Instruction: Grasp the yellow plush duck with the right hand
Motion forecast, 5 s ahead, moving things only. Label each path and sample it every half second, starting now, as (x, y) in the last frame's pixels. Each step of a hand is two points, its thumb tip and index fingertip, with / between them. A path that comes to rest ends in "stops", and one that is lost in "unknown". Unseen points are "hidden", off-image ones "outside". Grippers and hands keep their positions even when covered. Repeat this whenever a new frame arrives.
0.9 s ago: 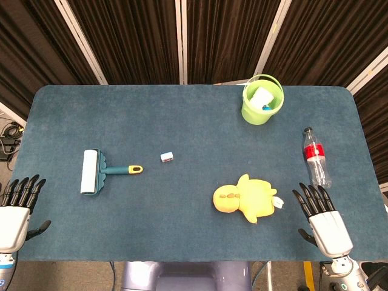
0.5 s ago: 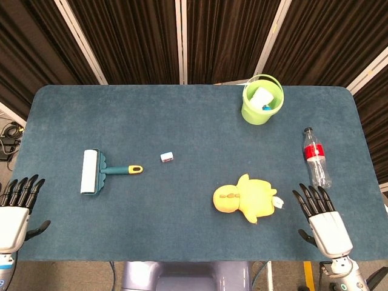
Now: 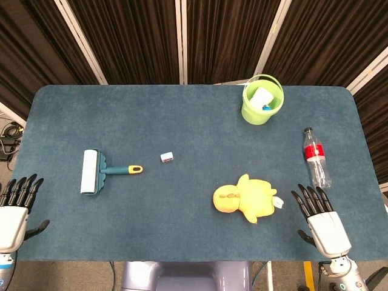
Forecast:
right robot hand: (298, 230)/(292, 192) (295, 230)/(289, 191) (275, 217)/(264, 192) (248, 214)/(235, 187) (238, 212)/(224, 185) (245, 206)/(235, 178) (246, 207)/(236, 180) (241, 211)/(228, 185) (238, 213)/(224, 186) (249, 205)/(239, 177) (248, 209)/(237, 181)

